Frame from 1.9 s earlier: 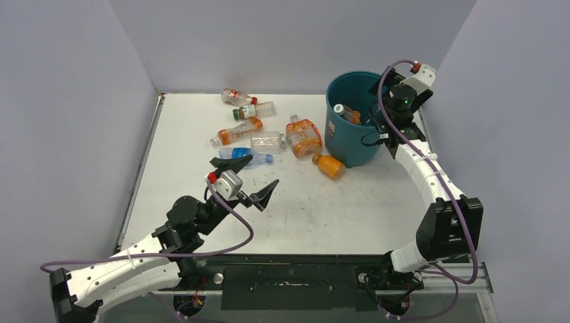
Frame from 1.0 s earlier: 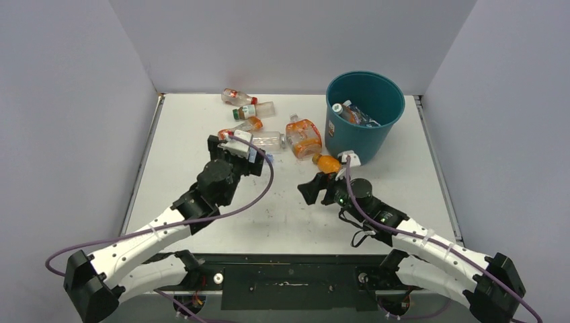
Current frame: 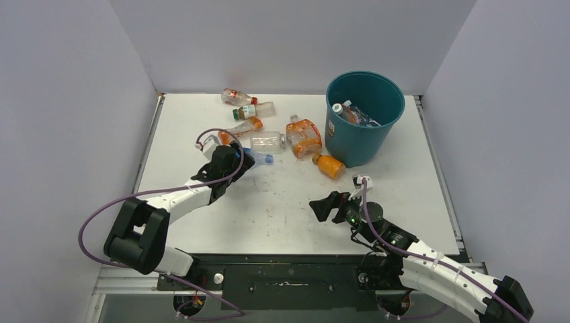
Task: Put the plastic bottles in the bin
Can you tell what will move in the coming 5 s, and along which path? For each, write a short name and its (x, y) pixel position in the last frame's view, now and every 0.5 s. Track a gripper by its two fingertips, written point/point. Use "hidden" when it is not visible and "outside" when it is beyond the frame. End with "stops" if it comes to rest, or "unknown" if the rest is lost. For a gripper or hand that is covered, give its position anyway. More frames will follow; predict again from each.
clear bottle with blue label: (245, 157) (245, 157) (245, 157) (248, 161) (251, 168) (249, 170) (248, 170) (252, 171) (263, 175) (280, 182) (275, 182)
robot's left gripper: (234, 172)/(252, 157) (234, 164)/(242, 144) (239, 163)/(244, 149) (240, 160)/(241, 156) (246, 167)/(247, 163) (240, 171)/(240, 168) (240, 172)/(241, 169) (242, 182)/(245, 169) (220, 153)/(243, 157) (268, 180)/(277, 213) (271, 171)/(276, 186)
robot's right gripper: (310, 202)/(330, 199) (312, 203)/(333, 200) (311, 200)/(333, 197) (313, 198)/(334, 195) (290, 207)/(310, 200) (266, 201)/(288, 190) (259, 196)/(275, 189) (263, 197)/(270, 193) (291, 180)/(299, 174) (304, 200)/(312, 194) (298, 202)/(305, 196)

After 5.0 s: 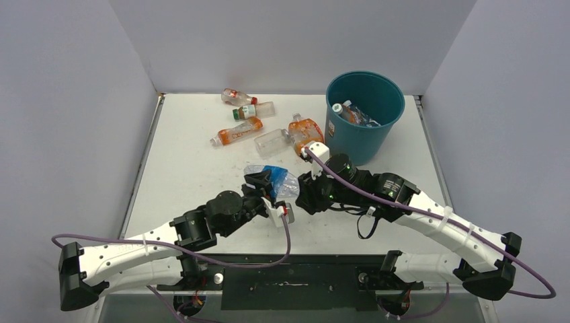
clear bottle with blue label: (274, 182) (274, 187) (287, 188) (288, 191) (297, 171) (333, 115) (372, 89) (373, 98) (372, 113) stops
robot's left gripper: (271, 171)/(276, 185) (276, 183)/(278, 189) (284, 190)/(287, 195) (290, 194)/(292, 199) (280, 180)/(294, 203) (246, 161)/(269, 182) (235, 158)/(262, 174) (234, 157)/(261, 172) (236, 157)/(262, 173) (234, 158)/(261, 172) (230, 157)/(259, 164)
robot's right gripper: (298, 202)/(305, 196) (288, 194)/(312, 175) (294, 177)/(317, 159) (283, 171)/(306, 157) (292, 166)/(301, 161) (368, 71)/(382, 74) (399, 69)/(409, 75) (382, 79)/(397, 85) (368, 73)/(395, 84) (323, 70)/(353, 68) (306, 173)/(328, 165)

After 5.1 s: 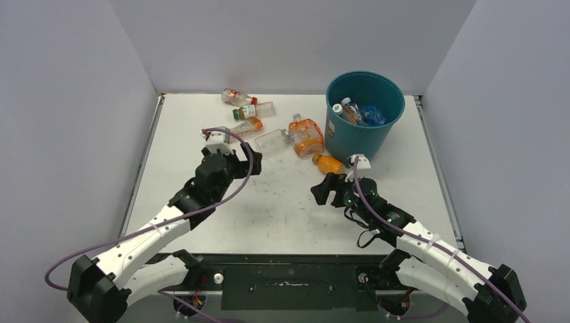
clear jar with silver lid: (273, 142) (273, 142) (273, 142) (273, 143) (275, 146) (277, 153) (281, 165) (285, 177) (288, 182) (281, 174) (255, 150)
robot's left gripper: (235, 156)/(261, 154) (249, 132)/(274, 135) (255, 134)/(272, 150) (260, 132)/(276, 150) (267, 139)/(280, 154) (264, 147)/(277, 160) (264, 175)/(280, 185) (262, 190)/(282, 204) (265, 189)/(283, 206) (271, 192)/(285, 204) (258, 158)/(271, 172)
robot's right gripper: (312, 188)/(334, 186) (318, 193)/(339, 194) (314, 199)/(335, 197) (316, 196)/(336, 194) (316, 194)/(337, 191) (318, 193)/(338, 190) (316, 190)/(336, 188) (318, 190)/(338, 189) (320, 192)/(340, 191) (321, 191)/(341, 190) (302, 159)/(321, 151)

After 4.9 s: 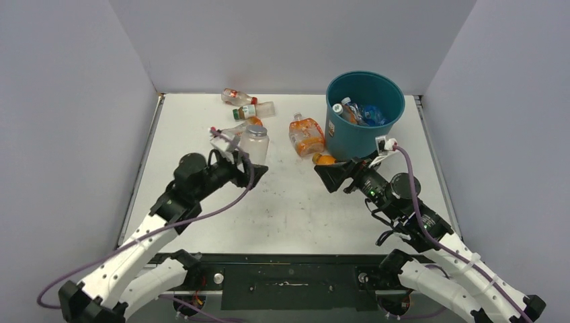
clear jar with silver lid: (255, 146) (257, 162) (260, 167) (281, 157) (324, 129) (368, 101) (388, 91) hidden hidden hidden (381, 105)
robot's left gripper: (252, 157)/(268, 167) (268, 170)/(276, 187) (271, 176)/(278, 194) (271, 178)/(278, 196) (268, 173)/(278, 197) (255, 162)/(270, 183) (250, 161)/(267, 180) (253, 162)/(270, 181) (256, 163)/(272, 183) (255, 164)/(273, 182) (246, 161)/(269, 169)
robot's right gripper: (315, 166)/(334, 160) (251, 174)/(272, 155) (242, 157)/(270, 138) (249, 159)/(264, 148) (252, 160)/(268, 149) (369, 68)/(391, 72) (394, 70)/(409, 78) (391, 82)/(406, 89) (377, 82)/(399, 91) (360, 65)/(389, 76) (349, 135)/(373, 137)

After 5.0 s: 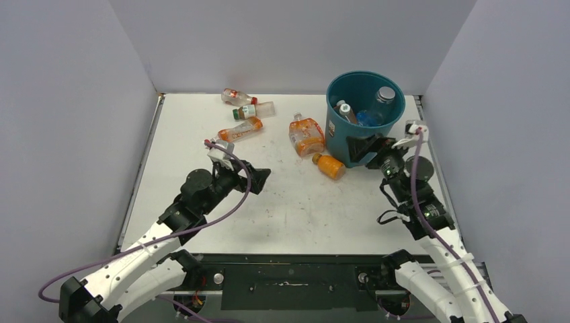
small orange bottle: (329, 165) (329, 165) (327, 165) (318, 165) (307, 169) (301, 175) (302, 178) (305, 184) (308, 190) stops
robot's left gripper: (246, 161)/(269, 169) (245, 163)/(268, 172) (249, 165)/(271, 176) (250, 165)/(272, 176) (252, 166)/(273, 178) (254, 168)/(275, 179) (263, 176)/(278, 180) (278, 195)/(288, 193) (291, 197)/(300, 194) (291, 199)/(302, 196) (296, 201)/(304, 200)
robot's right gripper: (348, 137)/(373, 139) (336, 179)/(358, 186) (339, 164)/(356, 178) (331, 163)/(342, 175) (313, 178)/(332, 188) (302, 186)/(327, 183) (297, 156)/(321, 152) (298, 166)/(321, 164) (303, 177)/(325, 182) (304, 179)/(322, 188) (301, 179)/(317, 190)

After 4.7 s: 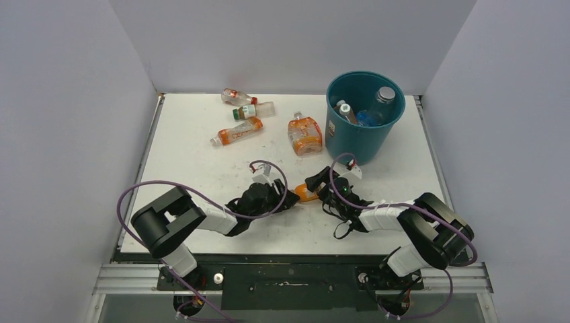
small orange bottle: (305, 193) (303, 190) (300, 184) (294, 181) (288, 178) (286, 180) (283, 179) (276, 174) (278, 181) (284, 193) (291, 206)
robot's left gripper: (291, 199)/(299, 197) (296, 202)/(304, 202) (274, 188)/(291, 192) (271, 189)/(281, 207) (282, 193)/(292, 207) (289, 195)/(293, 201) (286, 194)/(291, 201) (275, 181)/(282, 189) (270, 177)/(274, 188) (282, 181)/(278, 187) (282, 189)/(276, 193)
robot's right gripper: (307, 180)/(321, 190) (302, 181)/(314, 189) (295, 180)/(308, 181) (290, 171)/(299, 166) (284, 176)/(290, 170) (280, 182)/(286, 175) (275, 188)/(286, 178) (291, 177)/(304, 164) (314, 167)/(334, 154) (292, 204)/(310, 186) (280, 212)/(296, 193)

